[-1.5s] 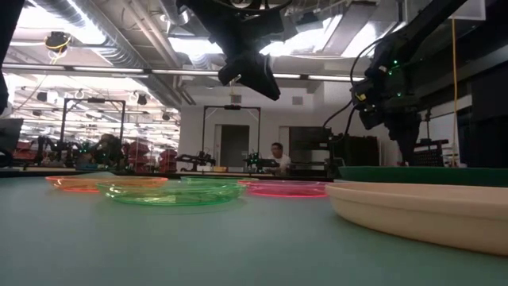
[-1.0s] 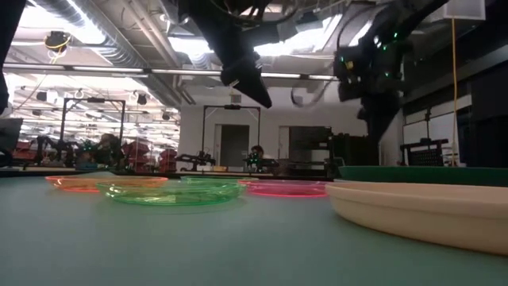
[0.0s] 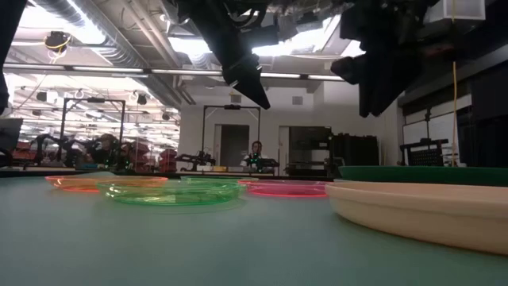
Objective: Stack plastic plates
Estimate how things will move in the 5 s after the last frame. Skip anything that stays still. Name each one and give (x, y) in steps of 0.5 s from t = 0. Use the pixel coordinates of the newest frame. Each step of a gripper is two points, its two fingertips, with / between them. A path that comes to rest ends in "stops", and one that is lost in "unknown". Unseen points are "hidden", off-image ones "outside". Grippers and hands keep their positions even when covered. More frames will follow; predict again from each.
beige plastic plate: (444, 214) (444, 214) (444, 214) (444, 214) (444, 214) (444, 214) (444, 214) (443, 215) (461, 201) (483, 178) (478, 130)
robot's right gripper: (373, 115)/(365, 115) (379, 104)/(369, 105) (381, 107)/(372, 108) (391, 117)/(382, 119) (412, 151)/(401, 151) (417, 189)/(405, 187) (418, 194)/(408, 192) (415, 203)/(405, 201) (410, 199)/(410, 199) (421, 162)/(421, 162) (419, 124)/(419, 124)

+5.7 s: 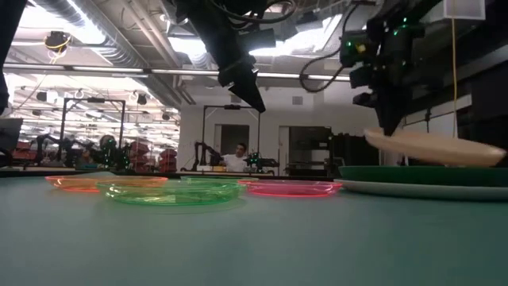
beige plastic plate: (436, 149) (425, 158) (426, 164) hidden hidden hidden hidden hidden hidden hidden hidden
robot's left gripper: (263, 108)/(263, 110) (263, 109)/(263, 110) (263, 109)/(263, 110) (263, 109)/(263, 110) (236, 126)/(236, 127) (186, 140)/(184, 140) (144, 168)/(139, 168) (149, 169)/(145, 168) (154, 170)/(150, 168) (157, 170)/(153, 169) (161, 170)/(157, 169)
robot's right gripper: (385, 137)/(385, 137) (383, 152)/(383, 152) (386, 161)/(385, 161) (387, 161)/(383, 161) (369, 144)/(365, 144) (351, 137)/(346, 136) stops

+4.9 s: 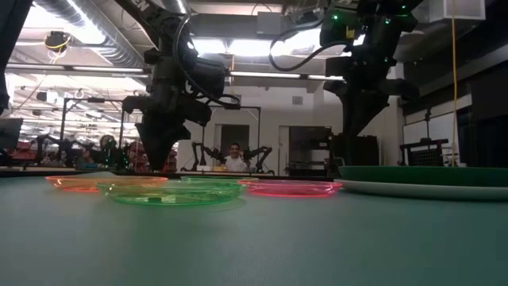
translucent orange plate: (106, 184) (110, 163) (110, 161) (114, 155) (114, 156) (113, 167) (112, 177) (111, 184) stops
robot's left gripper: (159, 170)/(155, 168) (148, 185)/(143, 184) (144, 188)/(138, 187) (141, 189)/(141, 189) (141, 189)/(140, 189) (159, 179)/(155, 178) (163, 174)/(160, 173) (165, 173)/(161, 173) (163, 173)/(159, 172) (155, 178)/(150, 178) (153, 180)/(148, 179)

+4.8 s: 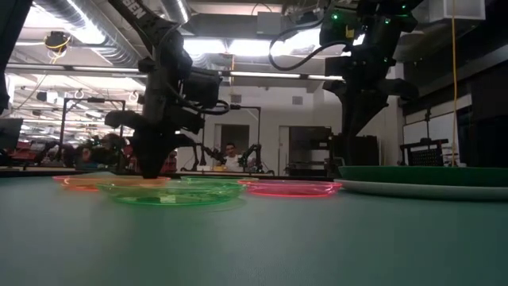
translucent orange plate: (111, 184) (112, 184) (113, 184) (114, 184) (113, 184) (110, 184) (110, 184) (122, 182) (146, 174) (188, 162) (217, 155)
robot's left gripper: (153, 180)/(148, 179) (158, 176)/(154, 176) (164, 173)/(160, 173) (155, 179)/(151, 178) (155, 179)/(151, 178) (154, 178)/(153, 178) (153, 178)/(153, 178) (155, 176)/(155, 176) (177, 160)/(177, 160) (204, 136)/(204, 136) (223, 125)/(223, 125)
robot's right gripper: (350, 136)/(345, 135) (350, 136)/(345, 135) (350, 136)/(345, 135) (350, 136)/(345, 135) (350, 136)/(345, 135) (350, 136)/(345, 135) (350, 136)/(345, 135) (334, 130)/(330, 129) (326, 127)/(323, 125) (315, 121)/(313, 120) (288, 98)/(287, 97)

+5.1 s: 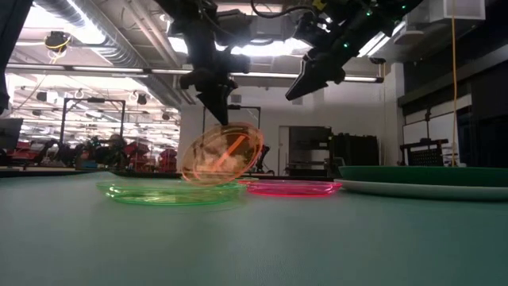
translucent orange plate: (222, 154) (232, 151) (232, 150) (241, 150) (249, 149) (253, 149) (256, 149) (261, 149) (266, 150) (297, 136) (379, 130)
robot's left gripper: (226, 124)/(226, 124) (232, 122)/(232, 122) (230, 123)/(230, 123) (235, 120)/(235, 120) (243, 117)/(243, 117) (243, 116)/(243, 116) (243, 116)/(243, 116) (243, 116)/(243, 116) (241, 117)/(241, 118) (237, 119)/(237, 120) (237, 119)/(237, 119)
robot's right gripper: (288, 99)/(287, 97) (277, 102)/(279, 100) (265, 118)/(268, 116) (263, 123)/(268, 121) (263, 123)/(268, 121) (265, 122)/(267, 122) (266, 122)/(266, 122) (266, 121)/(266, 121) (269, 124)/(269, 124) (295, 110)/(295, 110) (360, 111)/(360, 111)

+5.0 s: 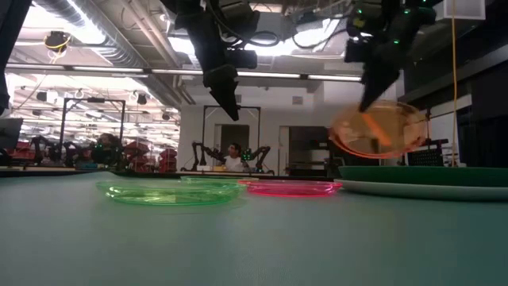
translucent orange plate: (379, 130) (418, 140) (430, 150) (430, 152) hidden hidden hidden hidden hidden hidden hidden
robot's left gripper: (237, 119)/(237, 119) (237, 119)/(237, 119) (237, 119)/(237, 119) (237, 119)/(237, 119) (237, 119)/(237, 119) (237, 119)/(237, 120) (231, 123)/(233, 122) (214, 130)/(217, 129) (190, 155)/(193, 154) (190, 171)/(194, 169) (187, 181)/(191, 179)
robot's right gripper: (360, 111)/(360, 111) (387, 125)/(387, 125) (395, 147)/(395, 147) (396, 152)/(396, 152) (393, 152)/(391, 153) (386, 153)/(385, 153) (380, 149)/(377, 148) (376, 143)/(372, 141) (364, 140)/(359, 138) (354, 138)/(349, 136) (354, 138)/(349, 136)

